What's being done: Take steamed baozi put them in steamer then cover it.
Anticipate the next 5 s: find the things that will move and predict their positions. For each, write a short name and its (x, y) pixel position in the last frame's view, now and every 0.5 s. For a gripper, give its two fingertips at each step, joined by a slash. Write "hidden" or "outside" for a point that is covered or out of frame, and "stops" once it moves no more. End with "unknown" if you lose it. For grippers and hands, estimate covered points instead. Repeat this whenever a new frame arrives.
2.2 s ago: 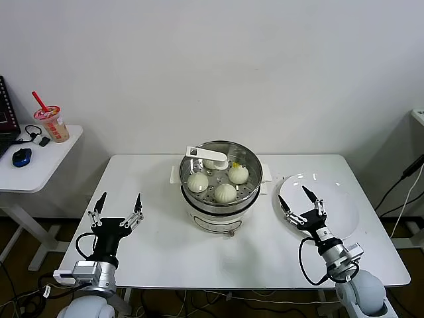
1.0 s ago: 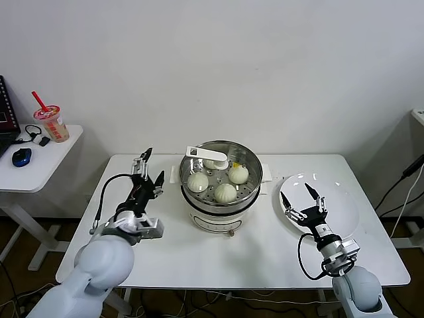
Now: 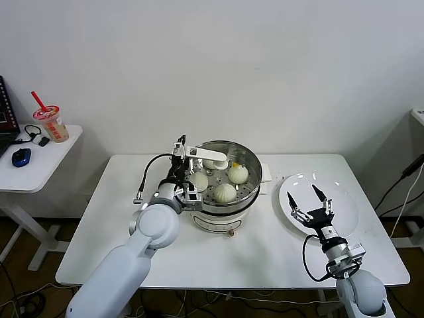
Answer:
glass lid with white handle: (221, 172) (221, 172) (222, 171) (223, 171) (215, 170) (194, 168) (169, 167) (134, 171) (122, 183) (122, 202) (128, 214)
left gripper: (184, 135)/(188, 158) (198, 131)/(199, 155) (198, 134)/(199, 152) (197, 137)/(198, 150) (188, 137)/(188, 147) (166, 134)/(166, 144) (140, 132)/(139, 141) (103, 137)/(102, 145) (93, 149)/(92, 158) (97, 170)/(96, 177) (105, 183)/(103, 190)
right gripper: (288, 191)/(312, 185) (291, 193)/(316, 186) (291, 193)/(316, 186) (291, 192)/(317, 186) (291, 192)/(316, 186) (290, 191)/(315, 185) (288, 190)/(313, 183) (287, 187)/(310, 179) (288, 187)/(312, 179) stops

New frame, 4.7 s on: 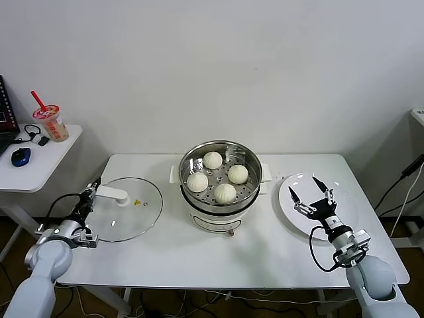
glass lid with white handle: (125, 209) (130, 217) (131, 219) stops
left gripper: (101, 178)/(99, 185) (107, 186)/(106, 193) (108, 189)/(107, 196) (110, 192)/(109, 198) (110, 192)/(109, 203) (104, 196)/(105, 213) (83, 214)/(97, 226) (61, 205)/(93, 212) (65, 182)/(102, 187) (78, 173)/(114, 176) (84, 167)/(119, 171)
right gripper: (288, 186)/(313, 177) (286, 185)/(310, 175) (286, 184)/(310, 174) (286, 182)/(310, 172) (286, 181)/(310, 171) (287, 180)/(311, 169) (285, 175)/(309, 164) (275, 161)/(297, 145) (256, 152)/(272, 131) (240, 158)/(246, 135) (237, 165)/(235, 142)

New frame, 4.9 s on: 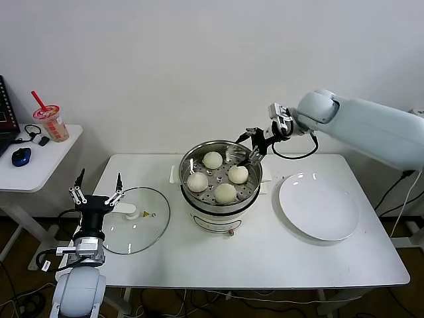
white baozi: (213, 160) (213, 160) (213, 160) (213, 160) (213, 160) (213, 160) (212, 160) (212, 159) (217, 154) (244, 146) (279, 157)
left gripper: (84, 168)/(119, 172) (84, 160)/(119, 165) (84, 160)/(119, 166) (86, 160)/(120, 166) (88, 159)/(121, 166) (88, 158)/(122, 165) (88, 158)/(122, 165) (88, 157)/(122, 164) (93, 156)/(127, 163) (101, 156)/(134, 164) (106, 159)/(138, 169)
right gripper: (237, 166)/(236, 142) (237, 164)/(233, 142) (227, 164)/(222, 145) (221, 167)/(216, 147) (217, 169)/(211, 149) (216, 170)/(211, 150) (215, 169)/(211, 151) (216, 168)/(212, 151) (220, 163)/(216, 146) (247, 155)/(244, 137) (281, 166)/(279, 148)

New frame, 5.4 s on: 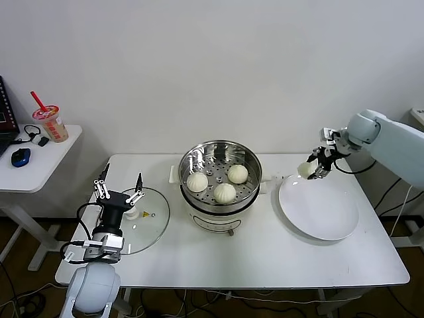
white baozi: (307, 170) (314, 180) (308, 182) (303, 184) stops
left gripper: (109, 163)/(140, 173) (109, 166)/(140, 176) (108, 167)/(139, 177) (107, 168)/(138, 178) (106, 167)/(137, 176) (107, 164)/(139, 174) (108, 163)/(141, 172) (108, 169)/(140, 176) (100, 175)/(133, 180) (90, 178)/(123, 183) (87, 179)/(120, 183)
right gripper: (308, 179)/(307, 162) (315, 188)/(314, 172) (309, 190)/(309, 173) (304, 193)/(304, 175) (304, 187)/(304, 167) (295, 159)/(293, 139) (262, 146)/(256, 124) (228, 160)/(221, 138) (215, 177)/(207, 155) (208, 186)/(200, 165) (203, 188)/(195, 168)

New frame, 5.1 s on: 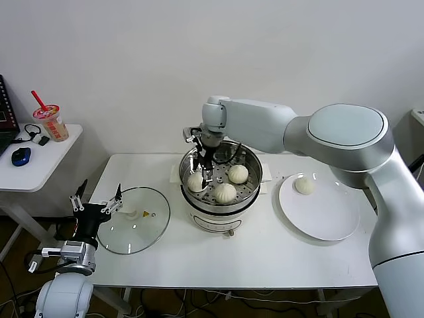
white baozi: (197, 182) (197, 182) (197, 182) (215, 169) (233, 157) (281, 167) (303, 190) (300, 202) (296, 209) stops
left gripper: (87, 179)/(120, 184) (87, 179)/(120, 183) (85, 179)/(119, 183) (89, 178)/(122, 182) (93, 176)/(125, 181) (99, 178)/(131, 184) (102, 181)/(134, 188) (104, 184)/(136, 191) (106, 186)/(138, 192) (109, 184)/(141, 191) (111, 182)/(144, 189)
right gripper: (202, 188)/(194, 168) (199, 191)/(191, 172) (199, 190)/(192, 173) (217, 178)/(211, 160) (236, 165)/(231, 146) (282, 175)/(279, 156) (303, 198)/(301, 180) (301, 210)/(299, 193) (295, 213)/(293, 195) (293, 190)/(285, 171) (291, 168)/(277, 148)

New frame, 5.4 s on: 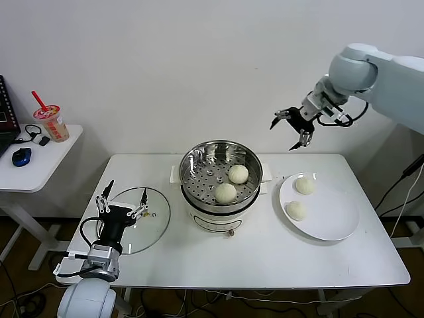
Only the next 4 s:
white baozi: (225, 193) (225, 193) (225, 193) (225, 193) (225, 193) (225, 193) (226, 189) (229, 181) (238, 166)
left gripper: (113, 180)/(146, 187) (109, 177)/(142, 183) (105, 176)/(138, 182) (107, 175)/(139, 181) (107, 174)/(139, 179) (109, 173)/(141, 179) (111, 172)/(143, 179) (113, 171)/(145, 178) (115, 170)/(147, 177)
right gripper: (289, 150)/(270, 129) (263, 156)/(239, 145) (245, 170)/(220, 167) (239, 182)/(215, 183) (237, 188)/(213, 189) (235, 190)/(214, 191) (236, 185)/(217, 187) (239, 177)/(220, 178) (248, 162)/(230, 162)

